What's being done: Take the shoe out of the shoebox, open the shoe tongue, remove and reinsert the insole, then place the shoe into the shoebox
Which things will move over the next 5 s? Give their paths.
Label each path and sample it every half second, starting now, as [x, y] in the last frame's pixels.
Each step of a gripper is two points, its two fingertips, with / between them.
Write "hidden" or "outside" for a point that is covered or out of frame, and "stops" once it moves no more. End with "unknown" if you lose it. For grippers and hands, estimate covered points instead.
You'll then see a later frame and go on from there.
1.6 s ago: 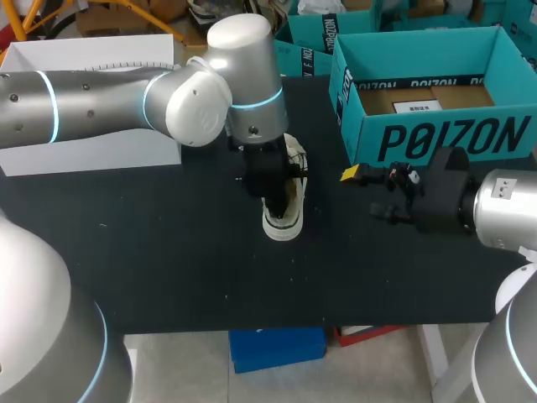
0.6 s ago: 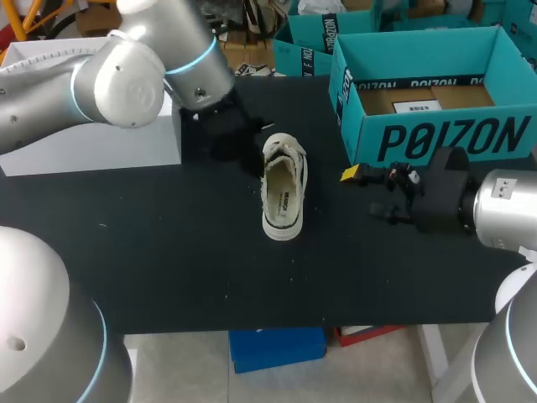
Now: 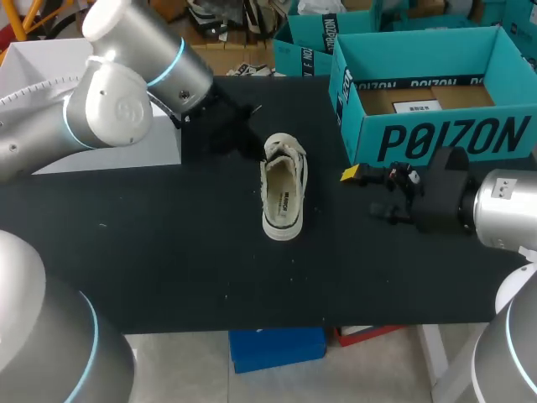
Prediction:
robot's left gripper: [266, 159]/[266, 159] [274, 162]/[274, 162] [275, 170]/[275, 170] [265, 155]/[265, 155] [282, 156]/[282, 156] [278, 170]/[278, 170] [277, 156]/[277, 156] [264, 156]/[249, 164] [266, 158]/[249, 165] [266, 169]/[248, 171] [268, 171]/[251, 172]

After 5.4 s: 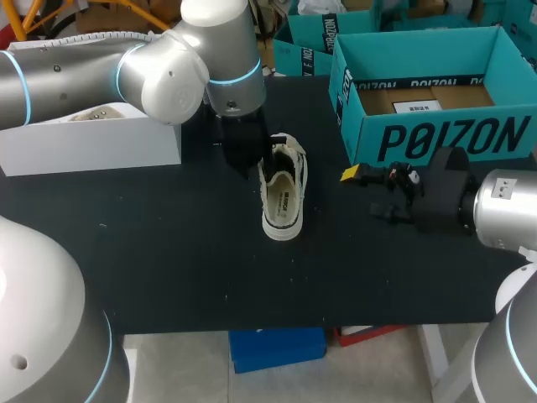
black and white canvas shoe: [284, 186] [284, 186] [284, 186] [285, 167] [287, 147] [266, 94] [190, 62] [144, 56] [108, 54] [91, 60] [83, 66]
robot's left gripper: [269, 178]/[252, 178] [269, 185]/[254, 185] [268, 187]/[266, 187] [273, 177]/[271, 177] [273, 144]/[271, 144] [244, 90]/[243, 91] [170, 65]/[169, 66] [124, 68]/[124, 69] [106, 62]/[106, 63] [91, 67]/[91, 68] [86, 74]/[86, 75]

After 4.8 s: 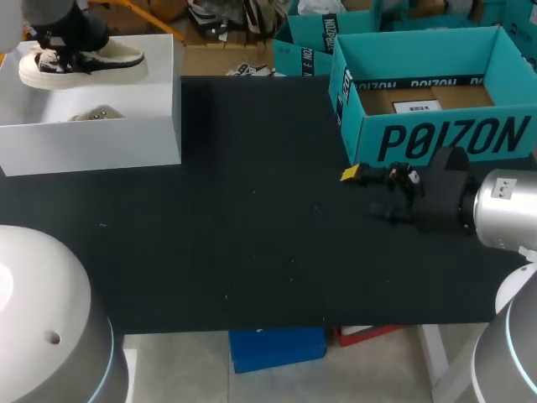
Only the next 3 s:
black and white canvas shoe: [83, 65] [84, 67] [84, 67] [84, 67] [88, 75] [91, 84] [95, 98]
robot's left gripper: [87, 71]/[87, 72] [86, 74]/[86, 75] [88, 69]/[87, 70] [89, 72]/[88, 73] [93, 82]/[93, 82] [97, 91]/[97, 92] [98, 87]/[96, 97]

